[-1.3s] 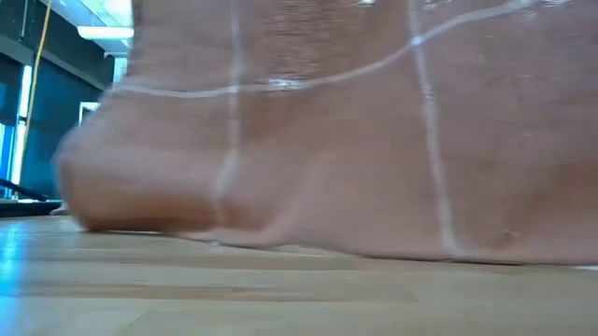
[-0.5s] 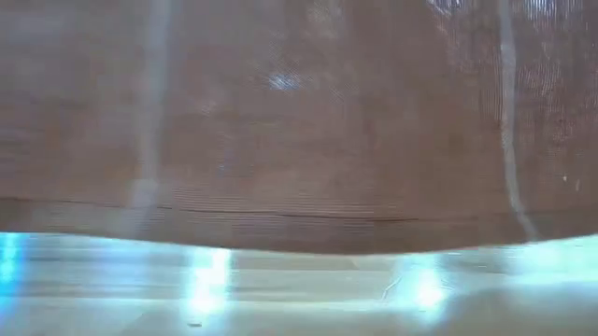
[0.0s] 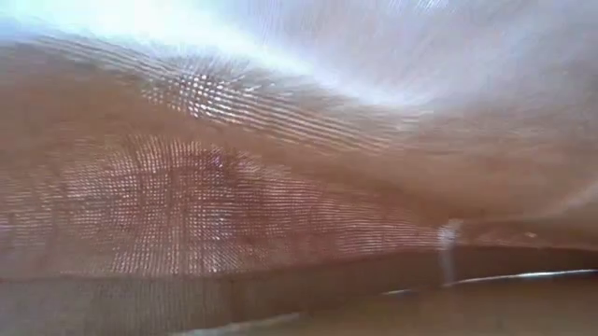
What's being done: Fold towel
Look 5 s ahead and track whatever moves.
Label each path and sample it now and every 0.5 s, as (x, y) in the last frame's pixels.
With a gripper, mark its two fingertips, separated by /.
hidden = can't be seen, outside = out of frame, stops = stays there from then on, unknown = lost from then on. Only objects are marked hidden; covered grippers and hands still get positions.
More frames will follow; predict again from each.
pink checked towel: (299, 159) (298, 157) (298, 155) (297, 156) (299, 166) (298, 195) (298, 216) (299, 227) (299, 234) (299, 224) (299, 206)
robot's left gripper: outside outside outside outside outside (133, 73)/(132, 72) (124, 148)/(123, 147) (47, 202)/(46, 202) outside (129, 35)/(129, 33) outside
robot's right gripper: outside outside outside outside (419, 4)/(419, 4) (445, 94)/(445, 94) (441, 168)/(441, 169) (497, 243)/(496, 243) outside (463, 8)/(462, 9) outside

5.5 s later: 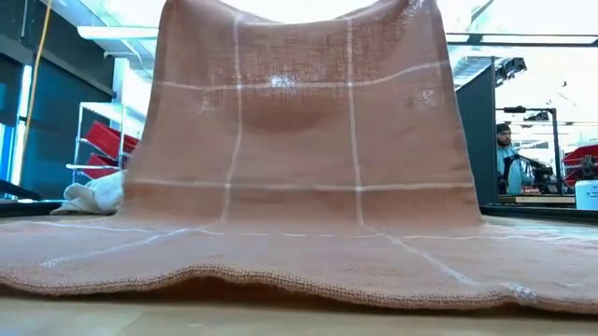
pink checked towel: (299, 189) (305, 196) (305, 195) (306, 190) (308, 186) (310, 187) (299, 187) (299, 207) (299, 243) (299, 231) (299, 253)
robot's left gripper: outside (176, 16)/(176, 16) (155, 26)/(155, 25) (166, 20)/(166, 20) outside (132, 13)/(131, 12) (53, 28)/(50, 26) (10, 90)/outside (10, 78)/outside outside (49, 120)/(49, 120)
robot's right gripper: outside (424, 16)/(424, 16) (460, 33)/(461, 33) (433, 9)/(433, 8) (447, 9)/(448, 9) (494, 27)/(494, 28) outside outside outside outside outside

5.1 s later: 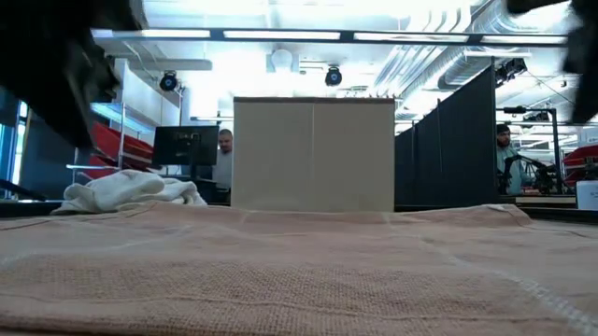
pink checked towel: (299, 259) (292, 253) (285, 247) (285, 246) (285, 246) (285, 246) (285, 246) (285, 246) (285, 246) (285, 246) (292, 252)
robot's left gripper: (88, 152)/(88, 152) (33, 222)/(33, 222) outside (4, 137)/(4, 137) (72, 125)/(72, 125) (76, 124)/(76, 124) (87, 116)/(87, 116) (97, 113)/(97, 113) (80, 105)/(80, 105) (67, 123)/(67, 123) outside
robot's right gripper: (569, 122)/(569, 122) (507, 237)/(507, 237) (396, 216)/(396, 216) (512, 99)/(512, 99) outside outside (517, 194)/(517, 194) (466, 173)/(466, 173) (592, 231)/(592, 231) (467, 130)/(467, 130) (472, 239)/(472, 239)

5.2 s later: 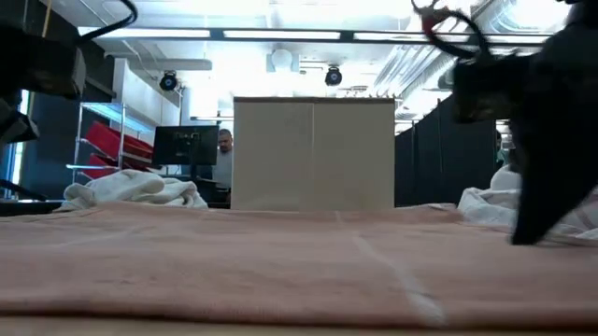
pink checked towel: (297, 256) (299, 261) (299, 261) (299, 261) (299, 261) (299, 260) (299, 259) (299, 259) (298, 231) (297, 200) (301, 198)
robot's left gripper: outside (61, 101)/(61, 101) (134, 56)/(134, 56) (148, 102)/(148, 102) (154, 128)/(154, 128) (157, 150)/(157, 149) (160, 186)/(141, 188) (148, 214)/(136, 216) (130, 185)/(130, 185) (144, 133)/(144, 133) (84, 138)/(84, 138)
robot's right gripper: (525, 245)/(525, 245) (460, 60)/(460, 60) (429, 74)/(429, 74) (446, 127)/(445, 129) (451, 197)/(438, 196) (452, 223)/(449, 222) (451, 223)/(451, 223) (452, 223)/(451, 223) (448, 196)/(448, 196) (437, 142)/(437, 142) (500, 134)/(498, 134)

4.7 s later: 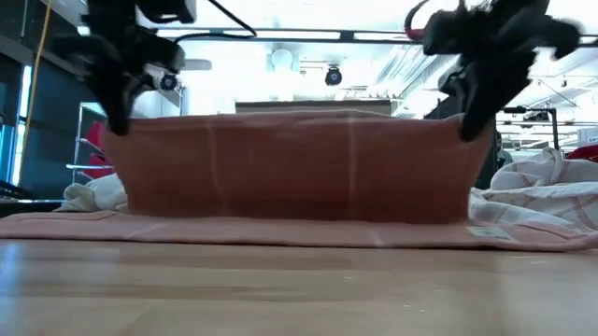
pink checked towel: (297, 189) (304, 203) (302, 214) (301, 225) (299, 235) (297, 235) (270, 228) (263, 226) (265, 226) (288, 220) (349, 196)
robot's left gripper: (119, 133)/(119, 133) (72, 136)/(71, 136) outside outside (105, 157)/(102, 154) (11, 240)/(11, 240) (43, 183)/(43, 183) (49, 92)/(49, 92) (20, 94)/(20, 94) (10, 93)/(10, 93) (98, 177)/(97, 177)
robot's right gripper: (464, 137)/(463, 138) (535, 143)/(533, 143) outside outside (538, 136)/(536, 138) (525, 232)/(525, 232) (407, 190)/(407, 190) (420, 131)/(423, 132) (425, 205)/(452, 204) (458, 212)/(460, 212) (450, 104)/(452, 104)

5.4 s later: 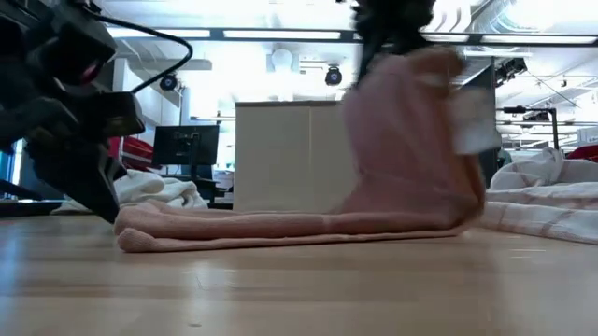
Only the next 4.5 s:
pink checked towel: (344, 187) (275, 208) (252, 208) (249, 217) (249, 217) (249, 217) (207, 221) (170, 222) (109, 222) (61, 222)
robot's left gripper: (118, 224)/(118, 224) (130, 228)/(130, 228) (131, 228)/(131, 228) (130, 227)/(130, 227) (184, 93)/(184, 93) (176, 216)/(176, 216) (122, 218)/(122, 218) (231, 135)/(231, 135) (62, 238)/(62, 238) outside
robot's right gripper: (354, 90)/(356, 92) (231, 134)/(233, 136) (206, 128)/(208, 130) (189, 93)/(213, 135) (298, 93)/(306, 102) (291, 182)/(291, 182) (310, 206)/(310, 206) (366, 68)/(366, 68) (377, 66)/(377, 66) (378, 69)/(378, 69)

